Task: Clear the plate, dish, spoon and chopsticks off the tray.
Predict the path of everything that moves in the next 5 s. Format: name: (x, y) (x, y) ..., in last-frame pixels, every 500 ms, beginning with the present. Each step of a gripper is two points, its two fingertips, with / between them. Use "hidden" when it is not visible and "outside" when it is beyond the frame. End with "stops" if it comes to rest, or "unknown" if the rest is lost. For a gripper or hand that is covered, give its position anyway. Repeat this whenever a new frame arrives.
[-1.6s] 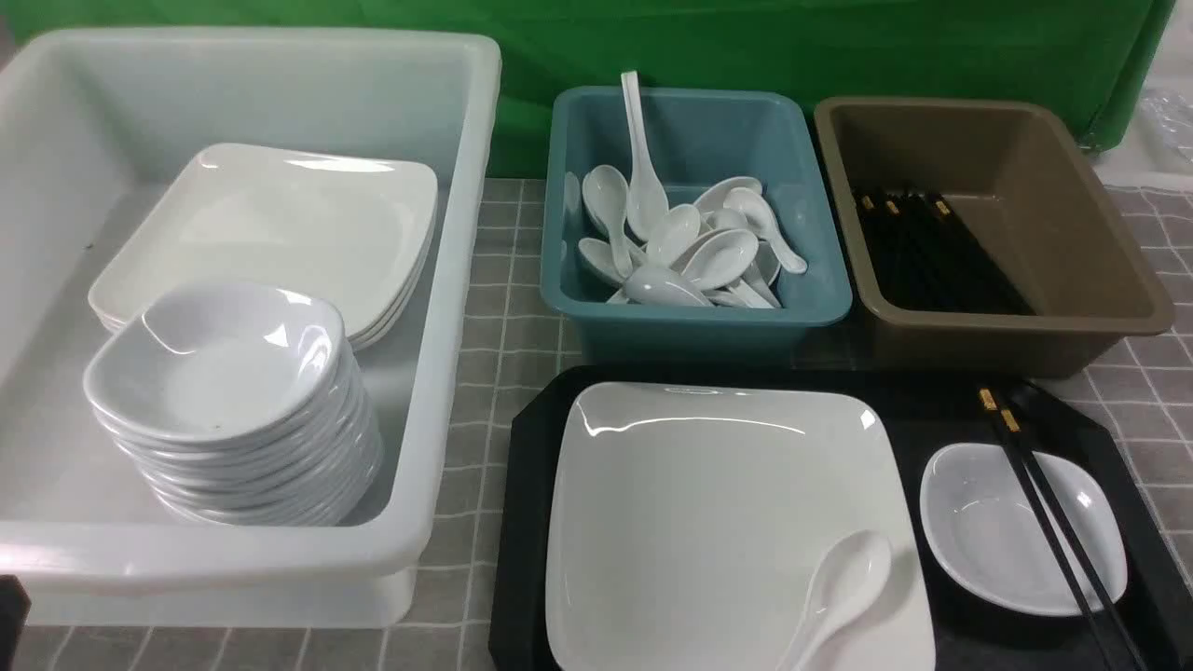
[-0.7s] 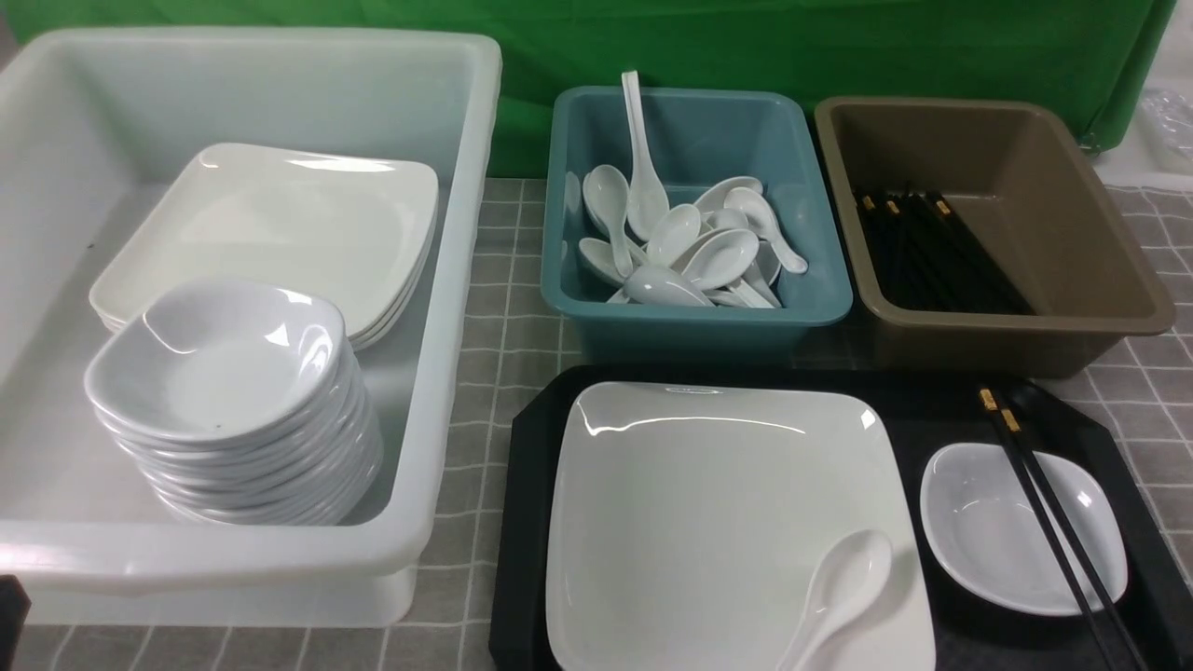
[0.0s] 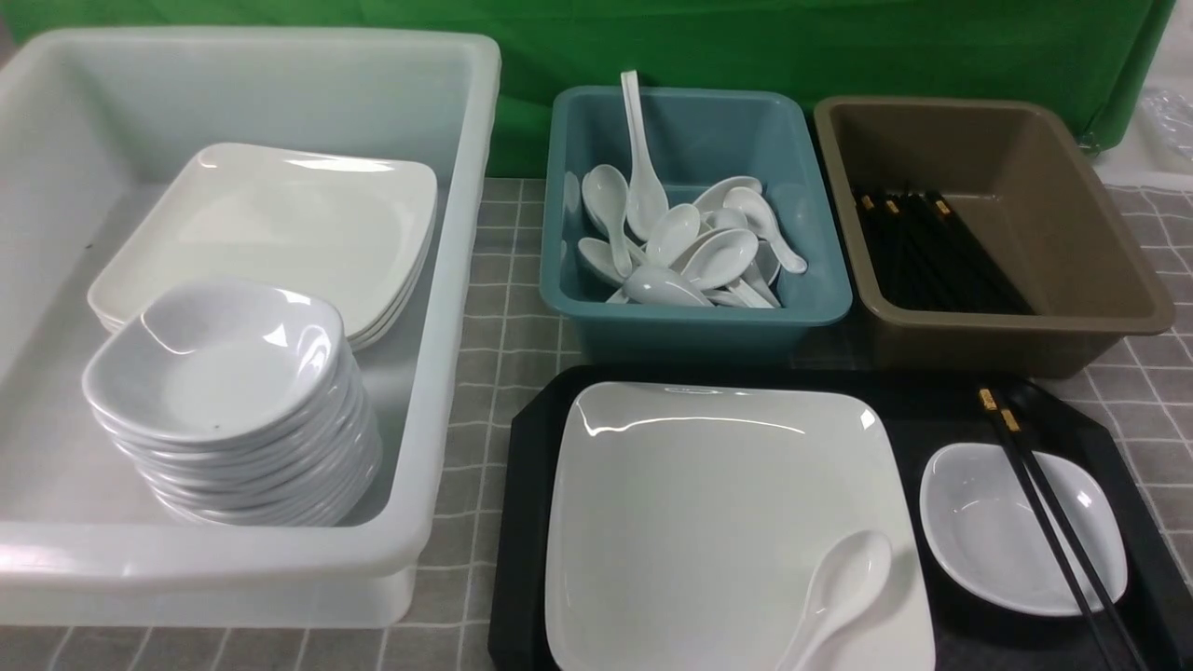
pair of black chopsticks: (1062, 531) (1062, 531) (1062, 531) (1062, 531) (1062, 531) (1062, 531) (1063, 532) (1038, 415) (989, 206) (968, 195) (954, 254)
robot's left gripper: outside outside (371, 390)/(374, 391) (364, 362)/(368, 364) (217, 377)/(221, 381) (222, 419)/(225, 423) (223, 421)/(227, 425) (205, 358)/(209, 362) (170, 276)/(174, 279) (183, 302)/(187, 305) (170, 303)/(174, 306)
robot's right gripper: outside outside outside (1170, 532)/outside (1030, 515)/(1100, 495) (1010, 523)/(1078, 506) (1027, 536)/(1051, 529) (999, 485)/(1014, 477) (952, 163)/(964, 166) (953, 173)/(1015, 185) (1025, 223)/(1065, 213)

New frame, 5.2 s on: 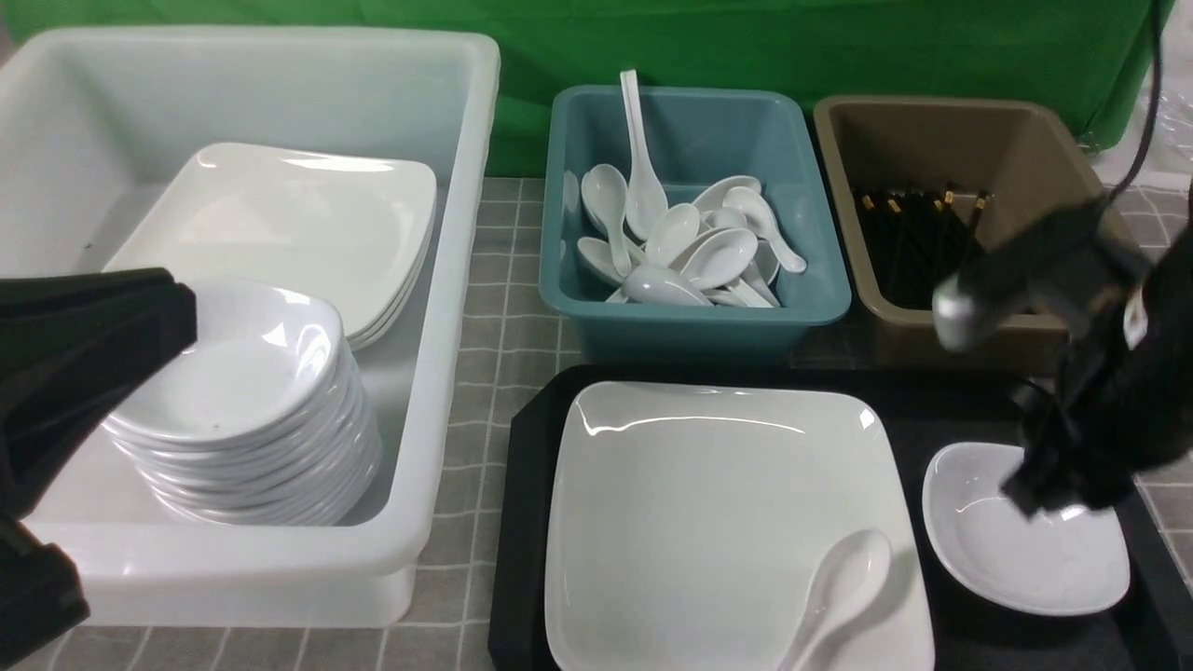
small white dish: (1023, 527) (1023, 527) (1025, 513) (677, 429) (329, 346) (199, 324) (212, 343) stops
white soup spoon: (835, 602) (835, 602) (835, 602) (835, 602) (835, 602) (835, 602) (835, 602) (835, 602) (835, 602) (815, 598) (797, 579)
robot's left gripper: (169, 303)/(173, 306) (169, 304)/(173, 307) (173, 314)/(177, 317) outside outside outside (85, 402)/(89, 405) (624, 584)/(626, 587) (779, 624)/(815, 661) (782, 613)/(805, 640) (792, 601)/(794, 604)
robot's right gripper: (1043, 471)/(1084, 441) (993, 628)/(1029, 570) (984, 579)/(994, 560) (717, 280)/(725, 270) (177, 357)/(182, 343) (215, 420)/(258, 304) (761, 179)/(780, 158) outside outside stops

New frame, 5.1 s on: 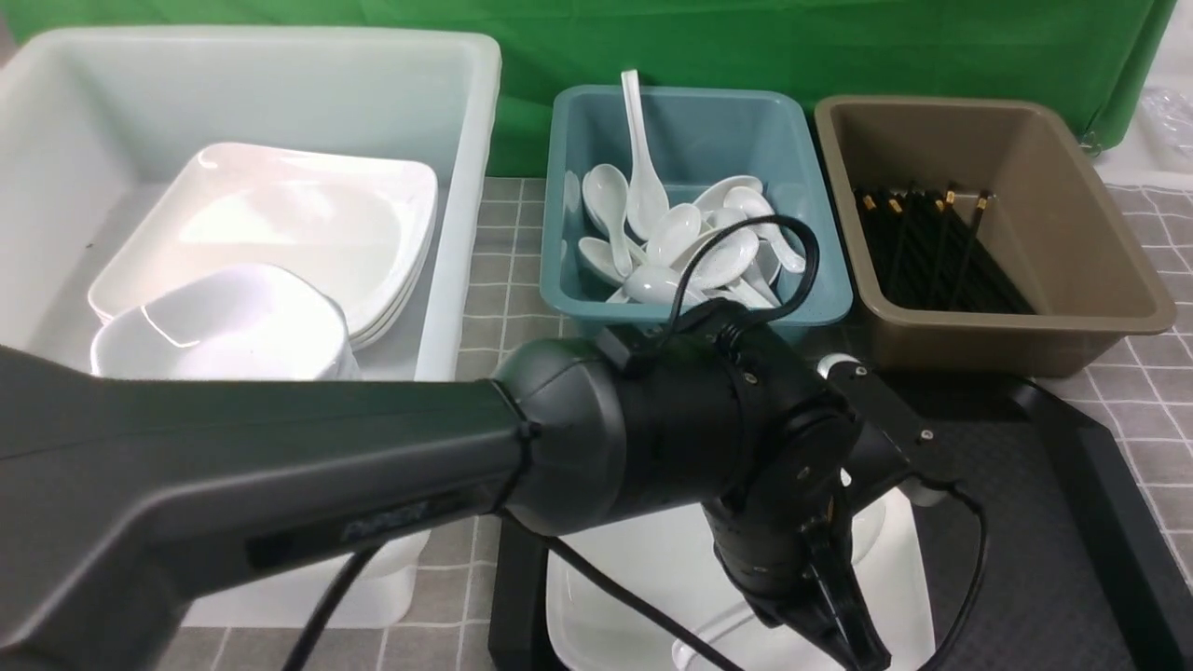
white soup spoon: (796, 574) (813, 93) (660, 248) stops
white square plate: (736, 533) (736, 533) (736, 533) (736, 533) (736, 533) (736, 533) (739, 535) (744, 540) (768, 448) (326, 112) (219, 174)
robot's left gripper: (793, 597)/(795, 599) (775, 156)/(777, 158) (642, 118)/(693, 151) (620, 314)/(621, 316) (613, 635)/outside (614, 639)/outside (611, 630)/outside (636, 632)/(633, 644) (608, 575)/(607, 583) (303, 85)/(306, 92) (242, 214)/(245, 218)
robot's right gripper: outside outside outside outside outside outside outside outside outside outside (1178, 429)/(1183, 425)

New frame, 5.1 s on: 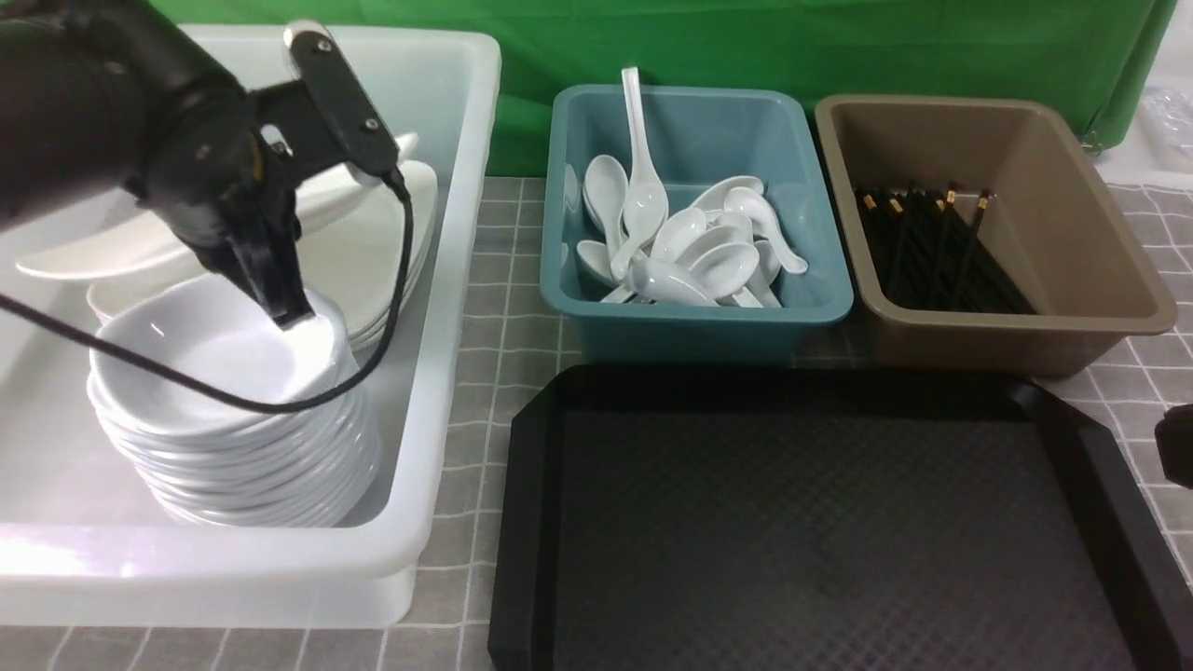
white square plate: (220, 209) (242, 207) (250, 219) (256, 229) (263, 239) stops
robot's left gripper: (256, 230)/(258, 234) (299, 233)/(301, 237) (314, 250)/(321, 259) (316, 226)/(350, 274) (324, 172)/(365, 214) (270, 12)/(270, 12) (102, 336)/(103, 336) (103, 372)/(103, 373) stops
robot's right gripper: (1183, 443)/(1187, 439) (1178, 490)/(1184, 485) (1158, 521)/(1163, 515) (1158, 552)/(1163, 546) (1146, 571)/(1152, 563) (1150, 563)/(1157, 553) (1141, 548)/(1154, 533) outside outside outside outside

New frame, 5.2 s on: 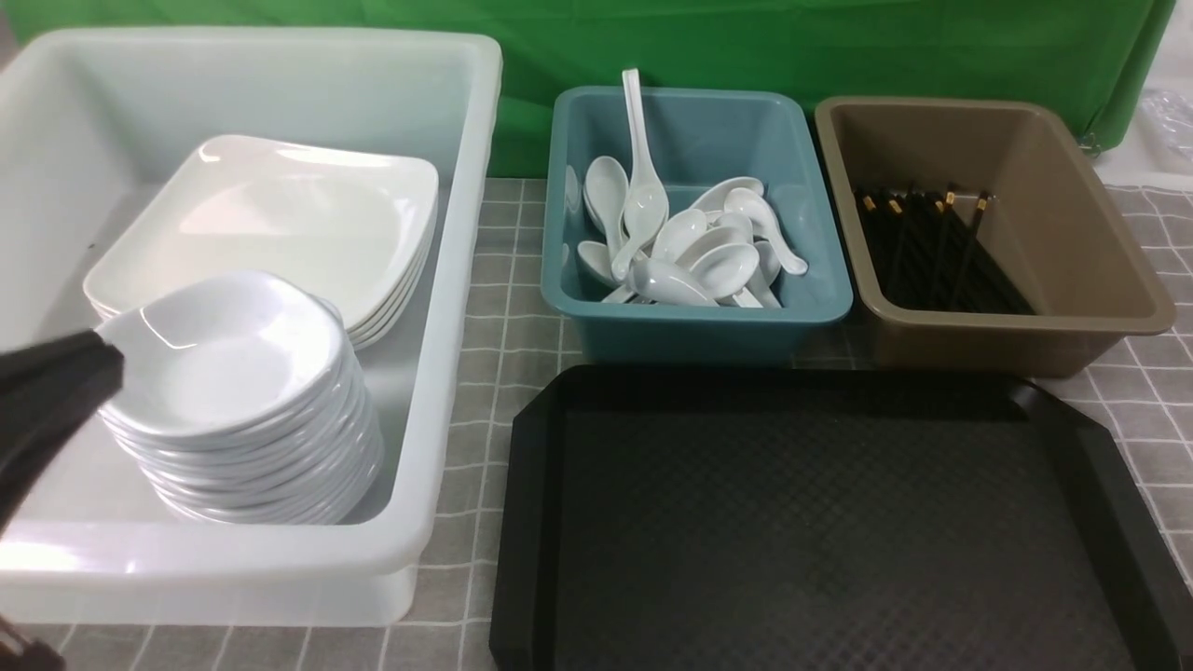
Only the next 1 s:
robot's left gripper: (94, 359)/(94, 359) outside outside

